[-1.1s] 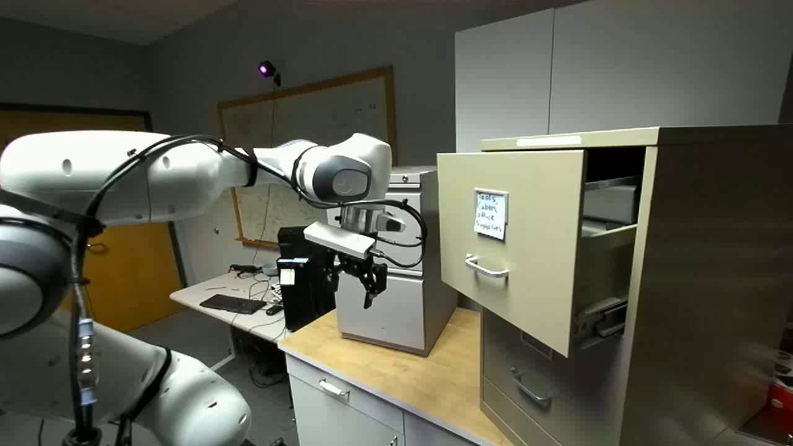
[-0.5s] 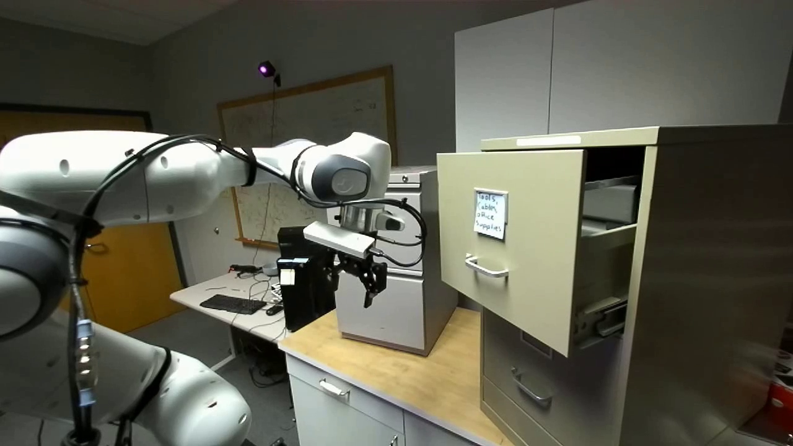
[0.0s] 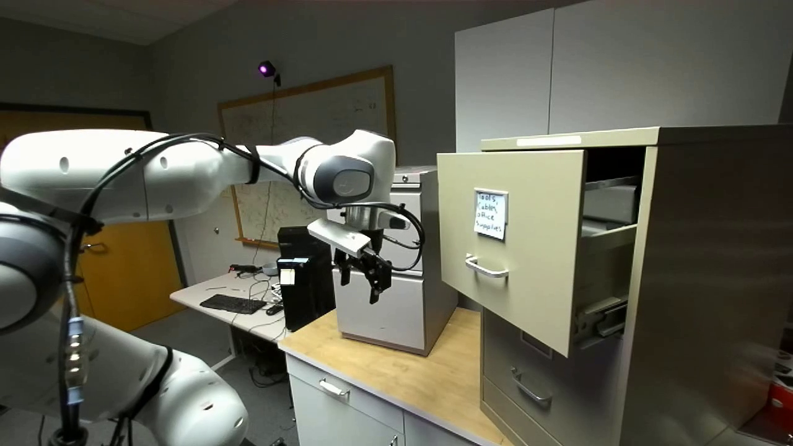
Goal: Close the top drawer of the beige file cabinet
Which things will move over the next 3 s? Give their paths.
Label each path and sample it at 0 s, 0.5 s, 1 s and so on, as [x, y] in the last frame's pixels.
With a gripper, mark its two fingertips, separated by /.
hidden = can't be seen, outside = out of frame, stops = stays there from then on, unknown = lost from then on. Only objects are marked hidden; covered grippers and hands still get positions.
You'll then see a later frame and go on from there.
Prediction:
beige file drawer with handwritten label: [528, 242] [528, 242] [529, 242] [530, 242] [538, 239] [549, 233] [561, 230]
gripper: [373, 302]/[346, 286] [402, 277]/[382, 258] [432, 250]/[424, 238] [453, 224]/[453, 224] [468, 220]/[468, 220] [498, 216]/[498, 215] [515, 212]/[515, 212]

